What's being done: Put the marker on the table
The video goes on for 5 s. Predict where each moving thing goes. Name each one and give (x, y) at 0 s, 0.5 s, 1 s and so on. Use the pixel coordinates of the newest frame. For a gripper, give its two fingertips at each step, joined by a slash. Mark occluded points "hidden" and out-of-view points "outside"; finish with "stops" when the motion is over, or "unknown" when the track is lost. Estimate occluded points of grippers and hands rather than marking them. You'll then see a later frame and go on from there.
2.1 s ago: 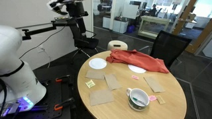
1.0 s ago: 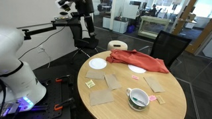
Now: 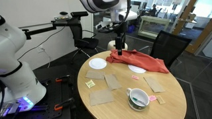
gripper: (121, 55)/(123, 48) (125, 64)/(132, 58) (126, 68)/(133, 63) (126, 72)/(137, 68) (130, 78)/(143, 75) (134, 83)/(147, 81) (136, 89)/(147, 87) (135, 92)/(145, 91) (135, 95)/(144, 94) (134, 97)/(144, 97) (134, 101)/(143, 101)

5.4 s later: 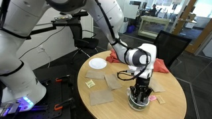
green-capped marker: (139, 101) (141, 101) (146, 96) (145, 93) (136, 96) (128, 98) (123, 100) (120, 104) (117, 108) (112, 110) (111, 111)
gripper: (136, 102)/(142, 102) (140, 101)/(142, 101) (146, 96)/(148, 96) (146, 93)/(148, 93) (138, 96)/(139, 96) (129, 99)/(130, 98) (122, 102)/(124, 101) (121, 106)/(123, 105) (117, 110)/(118, 109) (113, 115)/(116, 113) (113, 111)/(122, 106)

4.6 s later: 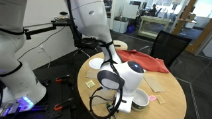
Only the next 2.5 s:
gripper: (113, 115)/(117, 112) (113, 110)/(123, 104) (116, 107)/(127, 99) (120, 96)/(129, 86) (120, 80)/(126, 70) (120, 73)/(125, 63)

